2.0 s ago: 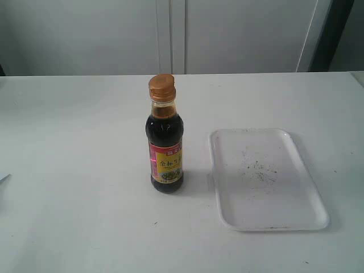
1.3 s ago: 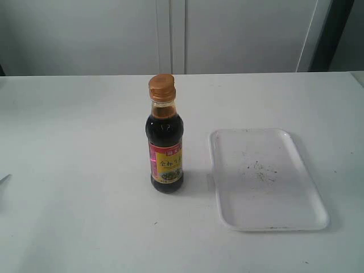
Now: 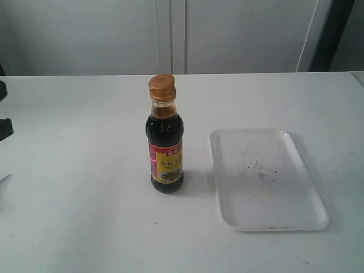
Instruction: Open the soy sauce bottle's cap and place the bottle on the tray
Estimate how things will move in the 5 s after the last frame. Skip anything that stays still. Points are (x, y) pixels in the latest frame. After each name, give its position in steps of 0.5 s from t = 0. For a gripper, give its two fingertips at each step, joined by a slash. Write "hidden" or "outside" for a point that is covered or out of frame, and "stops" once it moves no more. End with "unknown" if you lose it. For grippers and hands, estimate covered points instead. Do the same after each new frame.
robot's left gripper: (1, 74)/(4, 75) (81, 75)/(83, 75) (96, 78)/(125, 97) (136, 88)/(160, 117) (159, 99)/(183, 121) (164, 112)/(187, 135) (174, 115)/(197, 140) (181, 123)/(198, 141) (182, 123)/(198, 143) stops

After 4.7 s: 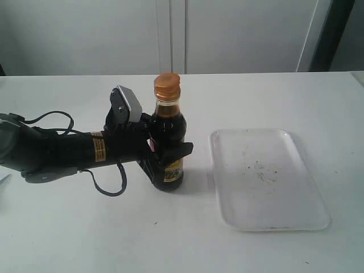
robot's right gripper: outside outside outside outside (272, 49)/(272, 49) (237, 80)/(237, 80) (201, 81)/(201, 81) (195, 85)/(195, 85) (180, 78)/(180, 78) (176, 74)/(176, 74) (174, 74)/(174, 74)

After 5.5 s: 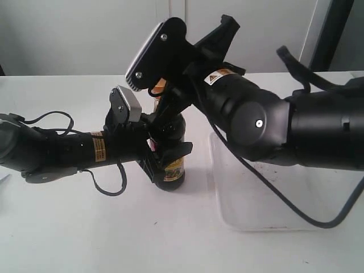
robot's left gripper: (183, 124)/(198, 144) (183, 124)/(198, 144) (183, 125)/(199, 145) (180, 117)/(203, 145) (169, 44)/(199, 73) outside/(173, 2) (65, 29)/(68, 30) outside outside outside outside
robot's right gripper: (166, 57)/(166, 57) (185, 49)/(185, 49) (238, 92)/(238, 92) (274, 109)/(274, 109) (274, 109)/(274, 109) (276, 96)/(276, 96) (296, 86)/(297, 86) outside outside outside outside

